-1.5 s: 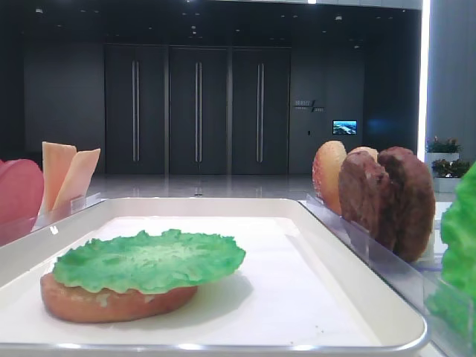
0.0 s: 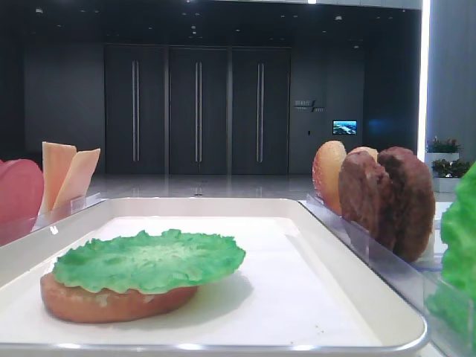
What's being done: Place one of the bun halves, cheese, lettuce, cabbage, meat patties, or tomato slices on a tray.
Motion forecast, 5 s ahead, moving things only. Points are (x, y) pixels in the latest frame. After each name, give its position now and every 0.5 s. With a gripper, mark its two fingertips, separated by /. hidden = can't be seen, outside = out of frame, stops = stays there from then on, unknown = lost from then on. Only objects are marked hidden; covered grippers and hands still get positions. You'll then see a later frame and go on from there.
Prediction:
red tomato slice: (13, 202) (13, 202) (13, 202) (13, 202) (13, 202) (13, 202) (13, 202) (13, 202) (13, 202) (11, 202) (20, 170)
robot's left gripper: outside outside outside outside outside (4, 140)/(46, 138) outside/(37, 144) outside/(48, 177) outside/(42, 201) (3, 200)/(16, 201) (6, 171)/(13, 171)

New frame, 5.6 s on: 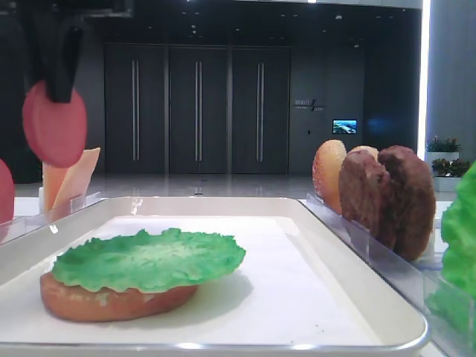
red tomato slice: (54, 123) (56, 64) (24, 94) (148, 106) (156, 124) (164, 142) (135, 174) (116, 179) (116, 188) (113, 208) (109, 228)
robot's left gripper: (50, 115)/(56, 116) (26, 59)/(33, 59) outside (159, 85)/(166, 79) (161, 81)/(166, 72) (159, 126)/(163, 117) (114, 181)/(119, 173) (104, 181)/(109, 173) (110, 177)/(114, 169) (118, 202)/(122, 194) (98, 237)/(135, 172)

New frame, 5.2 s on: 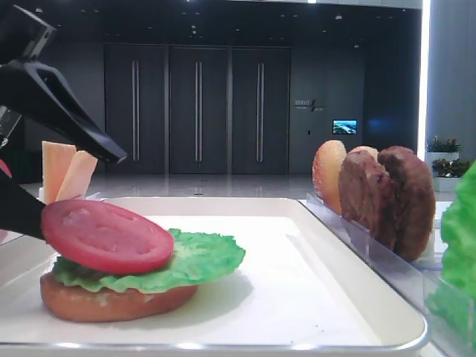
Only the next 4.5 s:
red tomato slice: (107, 237) (110, 235) (108, 242) (106, 249) stops
robot's left gripper: (94, 242)/(136, 171) (87, 237)/(134, 174) (60, 230)/(115, 179) (82, 143)/(128, 103) outside/(11, 73) outside outside stops

